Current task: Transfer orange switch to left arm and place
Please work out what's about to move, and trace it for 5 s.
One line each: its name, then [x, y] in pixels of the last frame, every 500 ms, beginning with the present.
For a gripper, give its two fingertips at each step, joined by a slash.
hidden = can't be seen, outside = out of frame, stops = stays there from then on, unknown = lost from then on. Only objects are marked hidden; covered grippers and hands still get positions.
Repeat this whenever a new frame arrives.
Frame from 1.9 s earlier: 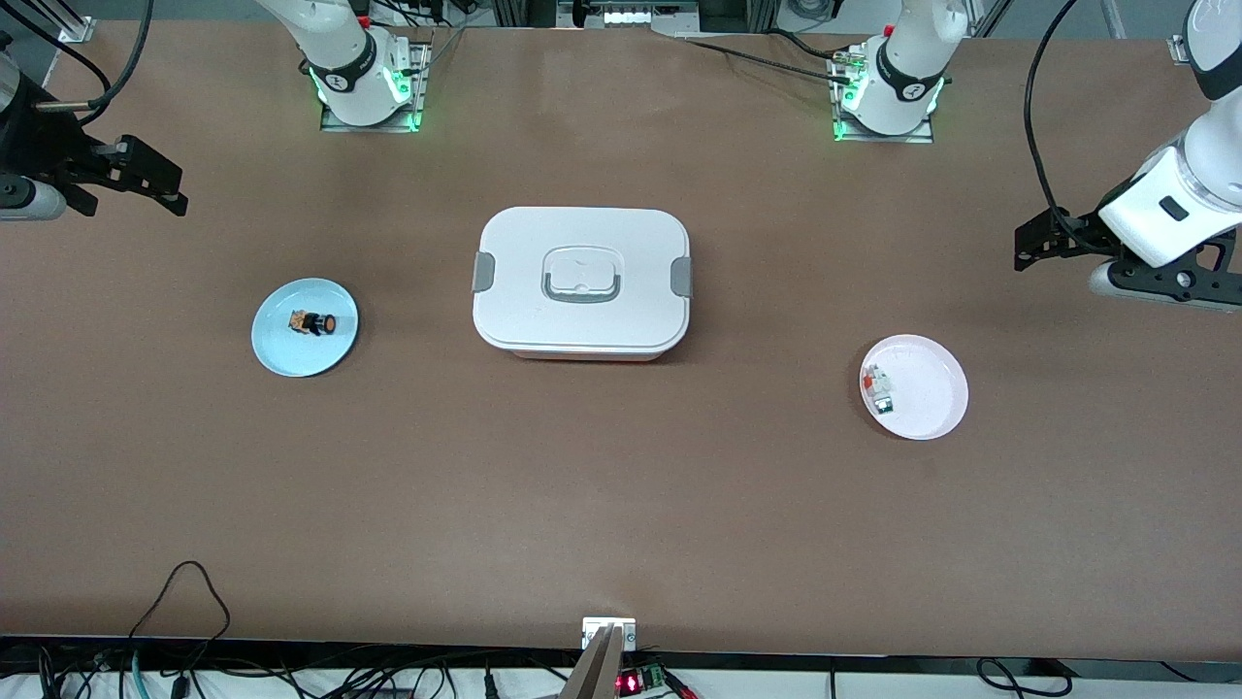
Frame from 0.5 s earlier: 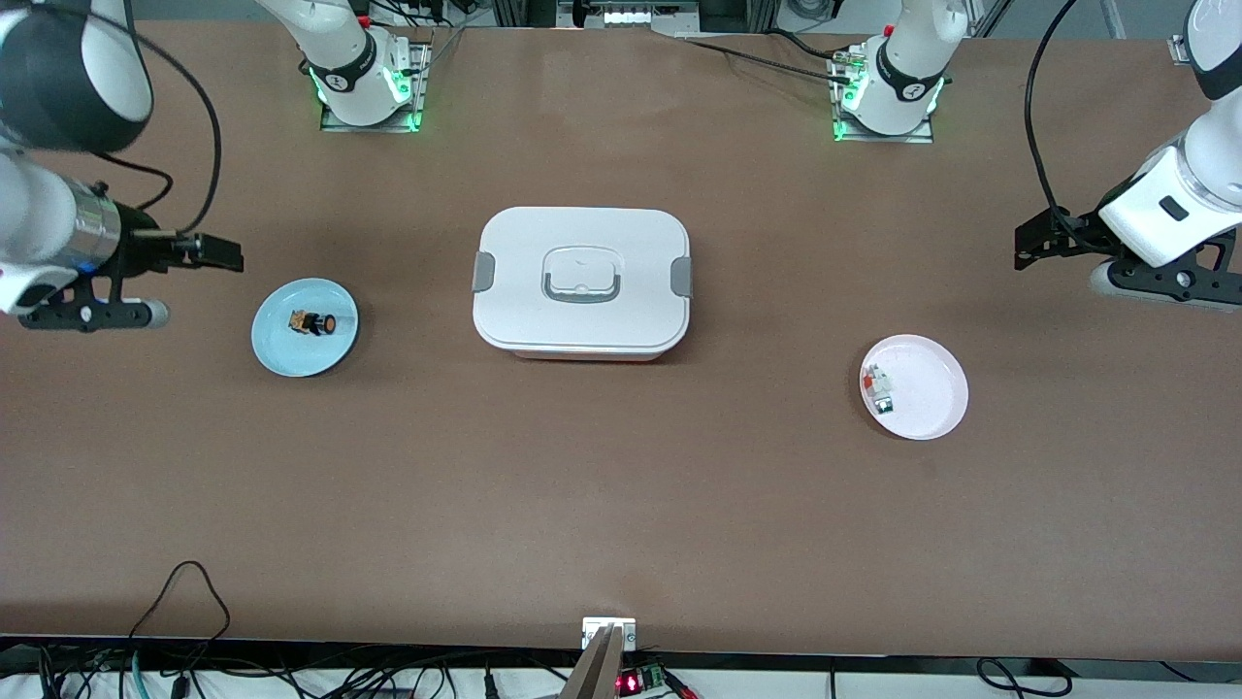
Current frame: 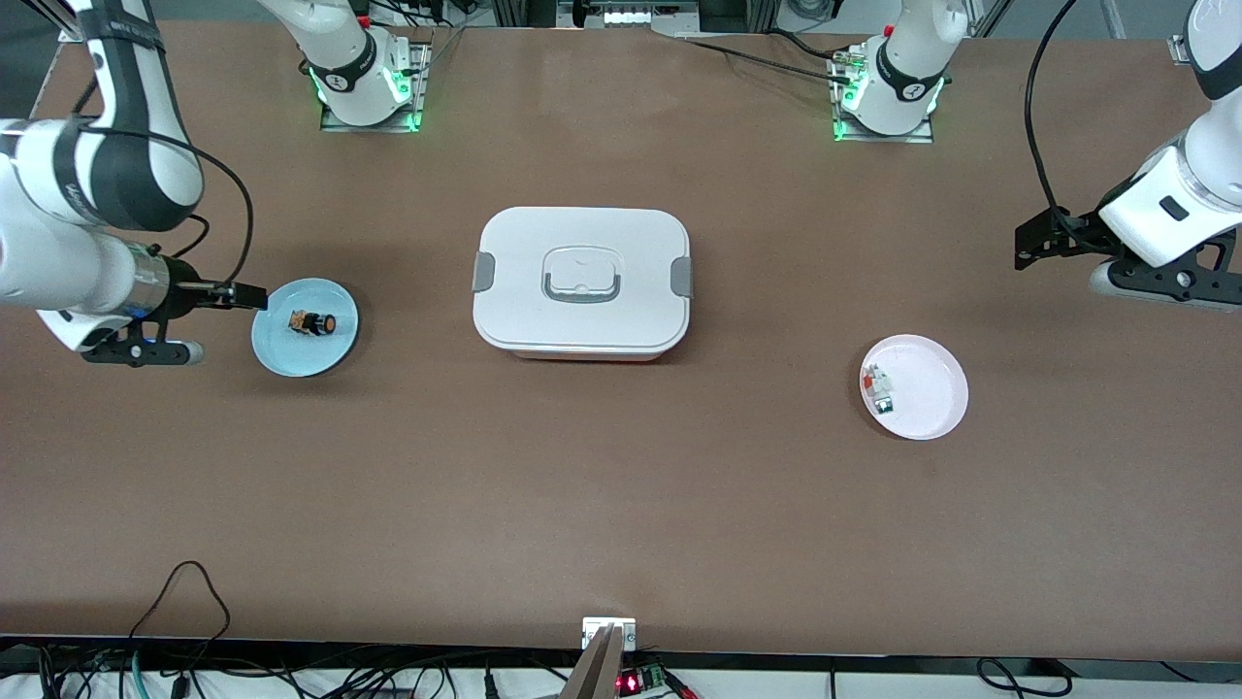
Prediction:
orange and black switch: [312, 322] [312, 322] [312, 322] [312, 322] [312, 322] [312, 322] [312, 324] [312, 348] [332, 363] [407, 345] [506, 301]
robot's left gripper: [1019, 263]/[1096, 273] [1019, 263]/[1096, 273] [1025, 262]/[1101, 272] [1025, 260]/[1101, 270] [1025, 260]/[1101, 269] [1023, 257]/[1099, 266] [1005, 250]/[1075, 259] stops
robot's right gripper: [201, 300]/[260, 303] [244, 310]/[297, 311] [263, 327]/[312, 327] [277, 327]/[324, 326] [284, 324]/[331, 323] [294, 325]/[329, 323] [297, 331]/[332, 327] [287, 364]/[324, 347] [314, 383]/[345, 350] [402, 369]/[422, 325] [509, 330]/[521, 280]

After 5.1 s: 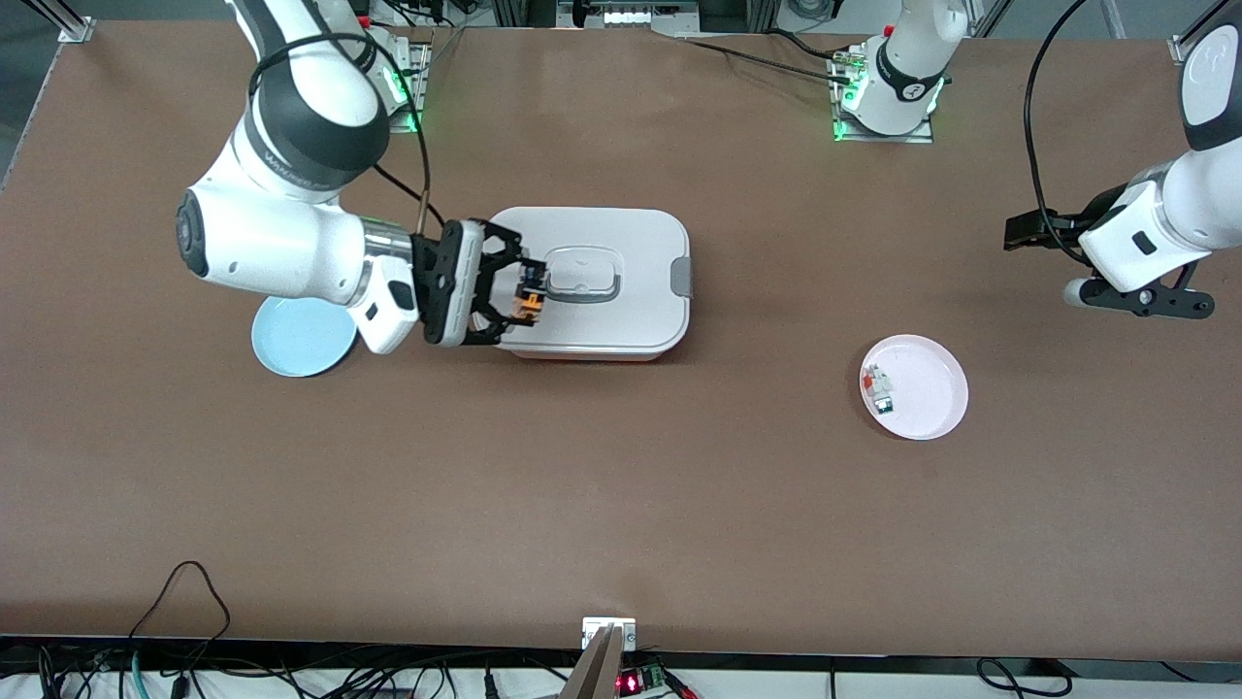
orange and black switch: [530, 289] [630, 251] [711, 221] [742, 203] [746, 200] [747, 200] [748, 202] [748, 204] [759, 215] [804, 260] [856, 299]
robot's left gripper: [1007, 242]/[1077, 252] [967, 218]/[1007, 237] [917, 204]/[914, 237] [850, 250]/[832, 258] [780, 231]/[767, 235] [743, 209]/[737, 214] [737, 209]/[734, 212] [737, 207]/[733, 211] [750, 217]/[749, 221] [786, 248]/[795, 258] [847, 296]/[861, 312]
robot's right gripper: [529, 319]/[541, 268] [636, 284]/[648, 227] [710, 255]/[726, 197] [742, 236]/[760, 178] [743, 235]/[761, 177] [743, 236]/[762, 177] [743, 236]/[762, 178] [738, 240]/[763, 163] [725, 254]/[752, 175] [641, 305]/[666, 229] [515, 343]/[543, 280]

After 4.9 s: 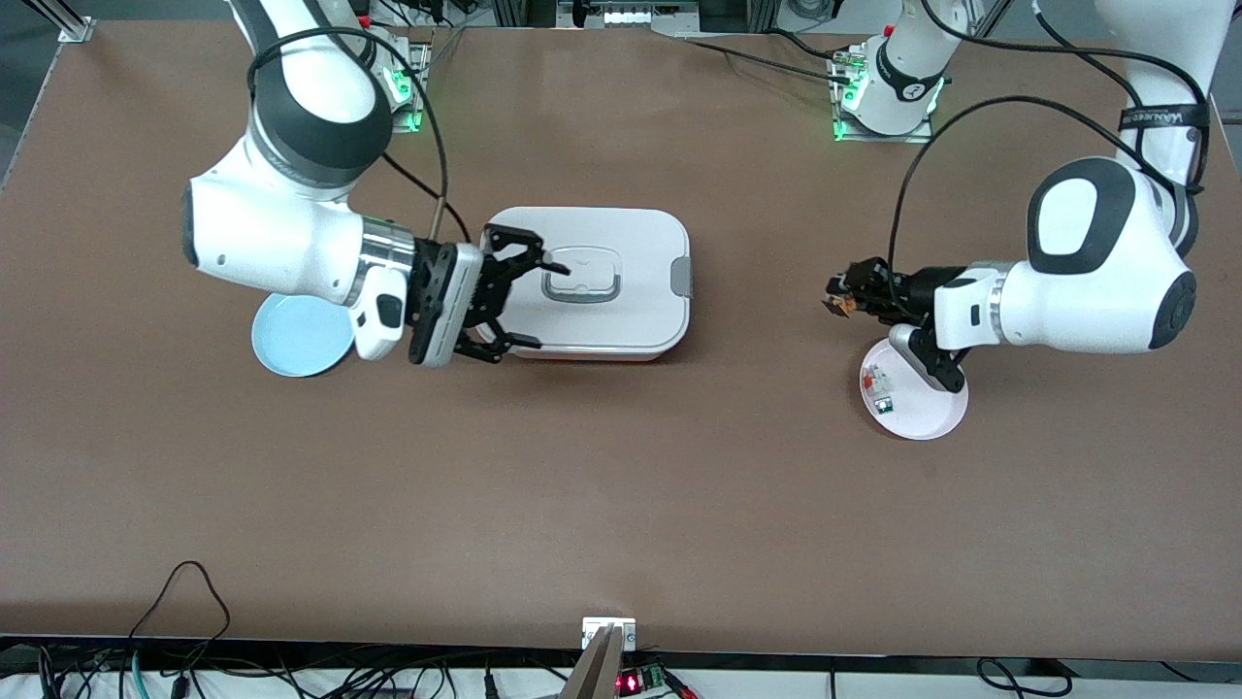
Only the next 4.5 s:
orange and black switch: [840, 295] [917, 316] hidden hidden hidden [918, 382] stops
robot's left gripper: [832, 287]/[846, 302] [908, 318]/[920, 339] [929, 345]/[935, 368] [914, 358]/[918, 380] [913, 371]/[916, 396] [941, 338]/[958, 391] [975, 299]/[1023, 340] [994, 286]/[1068, 301] [1035, 259]/[1112, 265] [1028, 260]/[1105, 267]
robot's right gripper: [537, 341]/[563, 275] [411, 349]/[450, 298] [310, 310]/[369, 280] [191, 268]/[264, 258] [119, 230]/[195, 232] [139, 222]/[215, 223] [146, 227]/[223, 228] [141, 234]/[218, 235] stops

